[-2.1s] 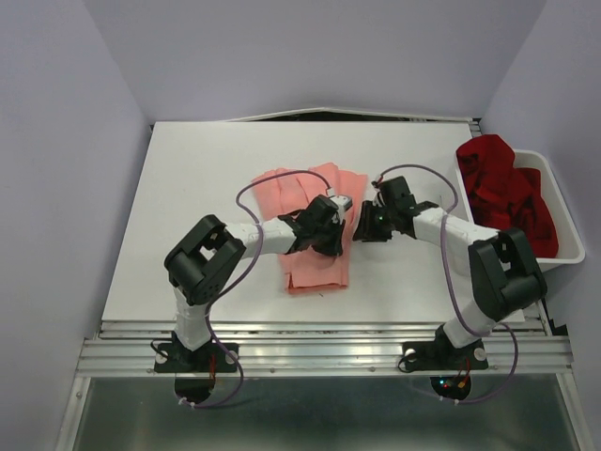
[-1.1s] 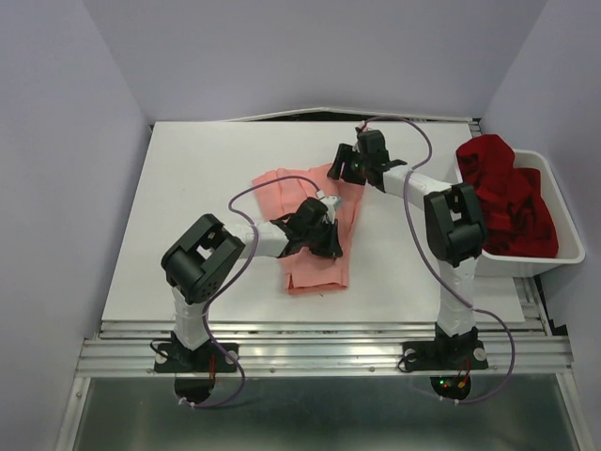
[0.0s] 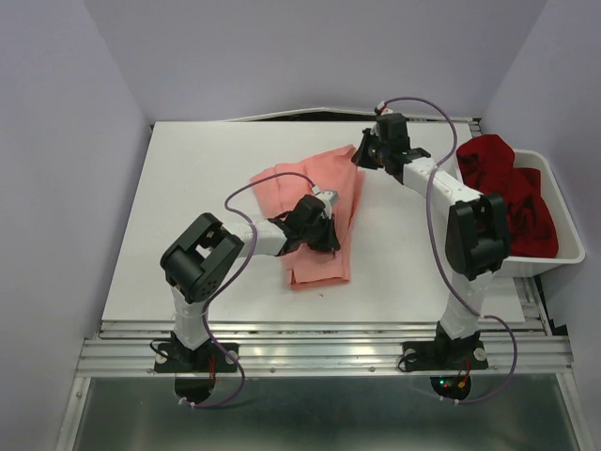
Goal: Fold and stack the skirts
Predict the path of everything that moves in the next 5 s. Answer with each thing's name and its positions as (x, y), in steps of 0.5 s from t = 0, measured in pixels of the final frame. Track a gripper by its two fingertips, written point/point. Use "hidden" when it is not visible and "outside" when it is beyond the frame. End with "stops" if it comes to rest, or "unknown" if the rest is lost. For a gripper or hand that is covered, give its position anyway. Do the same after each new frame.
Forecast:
pink skirt: (314, 213) (314, 220) (313, 216) (313, 216) (313, 216) (313, 216) (313, 218) (314, 229) (321, 248) (323, 244) (322, 239)
robot's left gripper: (339, 247)/(339, 247) (336, 252)/(338, 252) (314, 213)/(337, 232) (301, 267)/(305, 290) (308, 278)/(307, 298) (313, 272)/(314, 283) (311, 279)/(311, 279) (316, 293)/(316, 293) (322, 291)/(322, 291) (314, 235)/(314, 235) (315, 202)/(315, 202)
robot's right gripper: (356, 157)/(356, 157) (366, 182)/(366, 182) (349, 176)/(373, 178) (335, 179)/(348, 177) (326, 239)/(332, 238) (324, 238)/(331, 237) (324, 236)/(330, 236) (317, 188)/(330, 183) (317, 202)/(325, 197) (316, 210)/(322, 206) (315, 215)/(320, 212)

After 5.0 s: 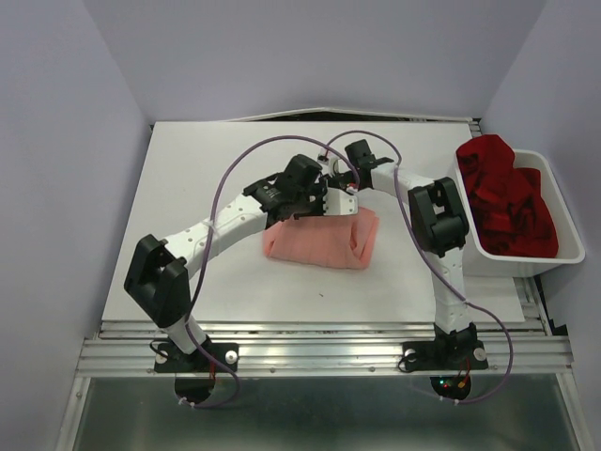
pink skirt: (322, 239) (322, 239) (322, 238) (321, 234) (321, 233) (321, 234) (321, 232) (318, 224) (269, 194) (213, 166) (206, 156)
robot's left gripper: (315, 201)/(315, 201) (319, 197)/(319, 197) (318, 195)/(318, 195) (314, 199)/(314, 199) (312, 191)/(313, 200) (288, 150)/(309, 177) (308, 207)/(337, 218) (310, 228)/(337, 234) (263, 198)/(289, 200) (209, 168)/(234, 173) (204, 153)/(229, 159)
robot's right gripper: (315, 215)/(320, 212) (315, 216)/(320, 214) (315, 217)/(320, 215) (315, 202)/(317, 202) (323, 194)/(327, 193) (336, 134)/(357, 131) (354, 121)/(383, 114) (369, 135)/(398, 127) (370, 137)/(400, 129) (372, 152)/(402, 144) (373, 154)/(403, 146)

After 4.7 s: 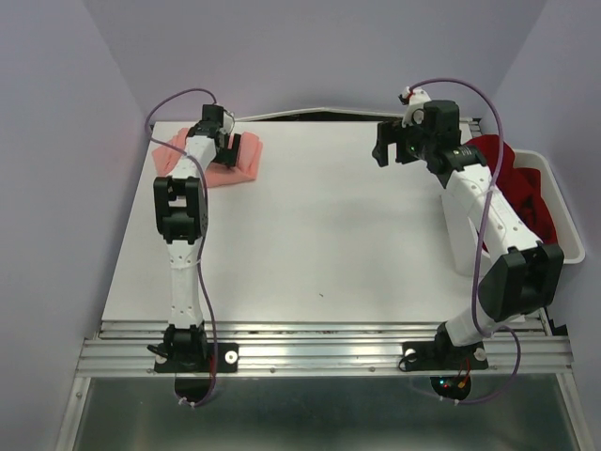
robot's left gripper: (204, 159)/(229, 165) (203, 150)/(228, 156) (203, 148)/(225, 161) (183, 105)/(209, 120) (186, 182)/(215, 186) (190, 198)/(217, 199) (188, 187)/(214, 187) (191, 179)/(216, 179) (174, 135)/(206, 139) (205, 162)/(236, 174) (210, 179)/(239, 192)
robot's right gripper: (373, 152)/(403, 144) (373, 154)/(403, 147) (377, 150)/(407, 143) (377, 150)/(407, 142) (379, 148)/(410, 141) (382, 148)/(413, 140) (384, 151)/(414, 143) (384, 151)/(415, 145) (394, 132)/(427, 126) (500, 133)/(536, 139) (479, 156)/(507, 163)

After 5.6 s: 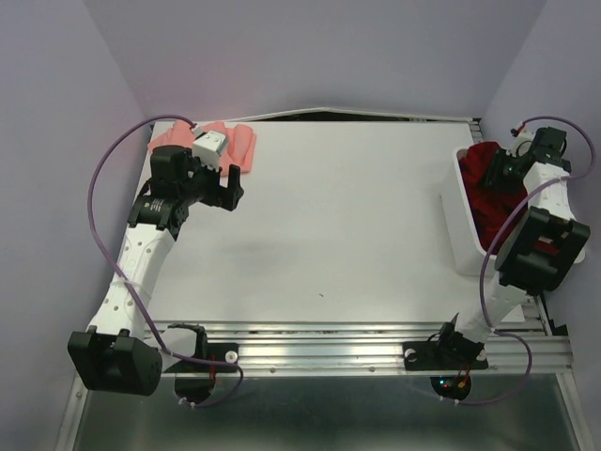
dark red pleated skirt: (507, 202) (516, 174) (511, 125) (442, 152) (337, 174) (279, 201) (278, 225) (283, 228) (283, 228) (287, 236) (316, 263)
robot's left gripper: (215, 179)/(243, 191) (214, 179)/(242, 191) (210, 175)/(240, 184) (206, 170)/(236, 178) (196, 157)/(227, 162) (184, 155)/(215, 161) (191, 184)/(220, 194) (186, 192)/(213, 195) (181, 190)/(208, 193) (177, 188)/(205, 193) (190, 177)/(213, 193)
robot's right gripper: (480, 185)/(489, 187) (534, 117)/(534, 117) (573, 7)/(573, 7) (442, 31)/(442, 31) (311, 81)/(311, 81) (304, 130)/(304, 130) (358, 218)/(382, 204) (273, 196)/(288, 189) (247, 209)/(259, 204) (265, 210)/(265, 210) (346, 270)/(346, 270)

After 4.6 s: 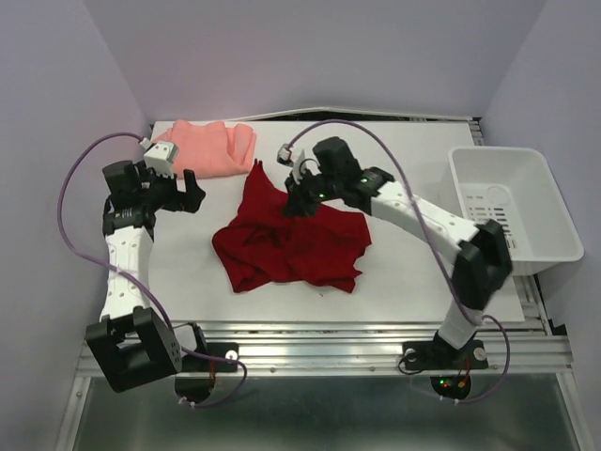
dark red pleated skirt: (288, 239) (324, 269) (331, 275) (339, 272) (341, 262) (336, 207) (299, 147) (345, 244) (351, 246) (350, 248) (351, 239)
robot's left gripper: (176, 186)/(204, 193) (205, 184)/(223, 202) (270, 187)/(280, 206) (324, 201)/(330, 217) (322, 234)/(322, 234) (279, 149)/(279, 149) (246, 113)/(246, 113) (234, 218)/(248, 250) (275, 243)/(272, 271) (310, 292)/(294, 314) (297, 284)/(297, 284)
robot's right gripper: (282, 213)/(282, 213) (360, 284)/(360, 284) (371, 286)/(371, 286) (375, 283)/(375, 283) (381, 279)/(381, 279) (377, 186)/(377, 186) (368, 128)/(368, 128) (383, 284)/(380, 251) (404, 293)/(399, 261) (421, 306)/(410, 276) (420, 306)/(409, 285)

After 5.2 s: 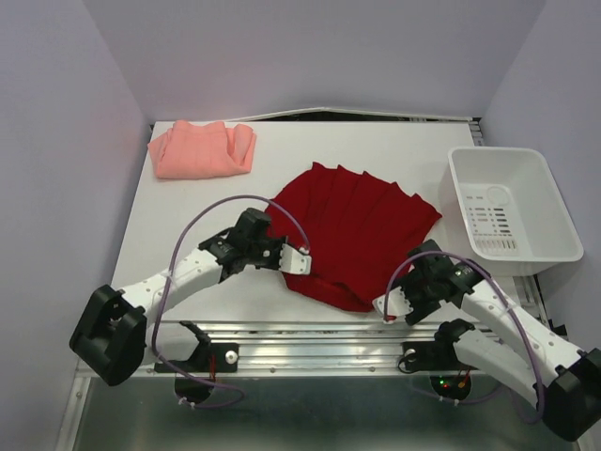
dark red pleated skirt: (351, 236) (349, 230) (349, 228) (341, 223) (311, 206) (299, 197) (314, 241) stops
robot's left gripper: (285, 254)/(285, 254) (284, 234)/(285, 235) (283, 230)/(284, 231) (277, 227)/(278, 228) (251, 171)/(253, 173) (224, 125)/(226, 126) (227, 197)/(229, 199) (248, 178)/(251, 180) (220, 144)/(242, 149) (232, 202)/(246, 207) (245, 202)/(258, 206)
robot's right gripper: (415, 306)/(404, 286) (374, 285)/(369, 268) (367, 311)/(361, 291) (360, 294)/(360, 294) (374, 208)/(374, 208) (391, 124)/(391, 124) (407, 159)/(407, 159) (371, 180)/(371, 180) (365, 155)/(385, 139) (357, 189)/(364, 182) (344, 180)/(349, 168)

